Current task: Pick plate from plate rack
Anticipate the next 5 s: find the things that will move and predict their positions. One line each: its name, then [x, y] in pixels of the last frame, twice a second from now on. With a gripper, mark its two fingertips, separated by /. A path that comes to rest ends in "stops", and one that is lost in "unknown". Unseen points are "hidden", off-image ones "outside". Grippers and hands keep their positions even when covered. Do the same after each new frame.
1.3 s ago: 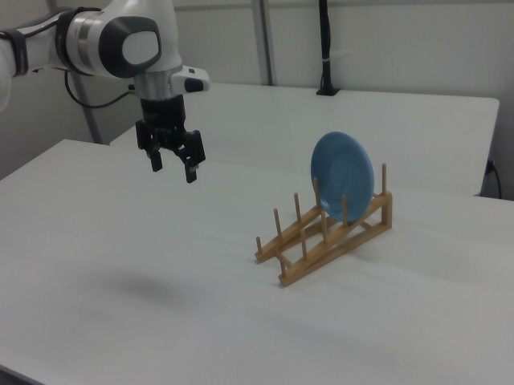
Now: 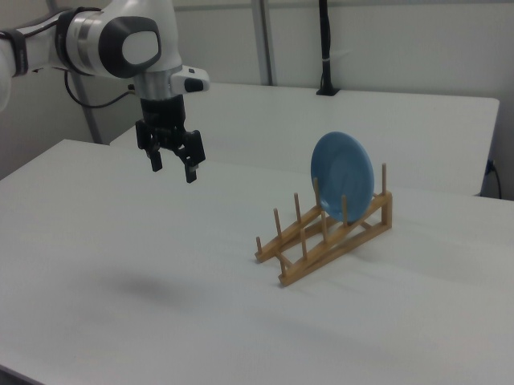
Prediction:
blue plate: [342, 177] [342, 177] [342, 177] [342, 177] [342, 177] [343, 177] [345, 178] [347, 175] [350, 152] [323, 101] [271, 119]
wooden plate rack: [329, 227] [329, 227] [329, 227] [329, 227] [329, 227] [330, 227] [332, 228] [334, 228] [339, 227] stops
gripper: [193, 181]/[161, 171] [228, 162]/[196, 155] [305, 139]/[268, 141] [344, 120]/[314, 131] [357, 139]/[336, 151] [375, 147]/[357, 160] [382, 153]/[369, 164] [377, 158]/[375, 159] [379, 137]/[377, 138] [361, 90]/[359, 91] [277, 131]/[276, 131]

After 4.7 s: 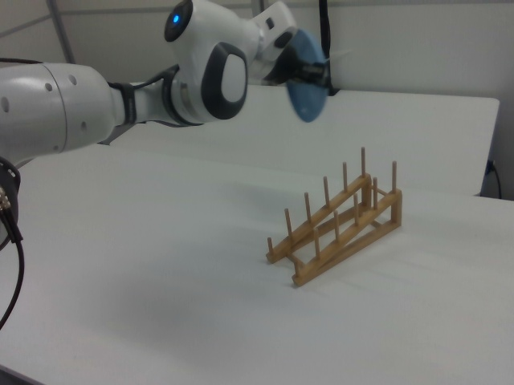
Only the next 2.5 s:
blue plate: [306, 75] [244, 153] [182, 231] [177, 279] [176, 299] [177, 299]
gripper: [329, 84]/[327, 83] [234, 172]/[233, 171] [215, 239]/[213, 239] [221, 304]/[219, 304] [240, 305]/[218, 301] [239, 219]/[204, 211]

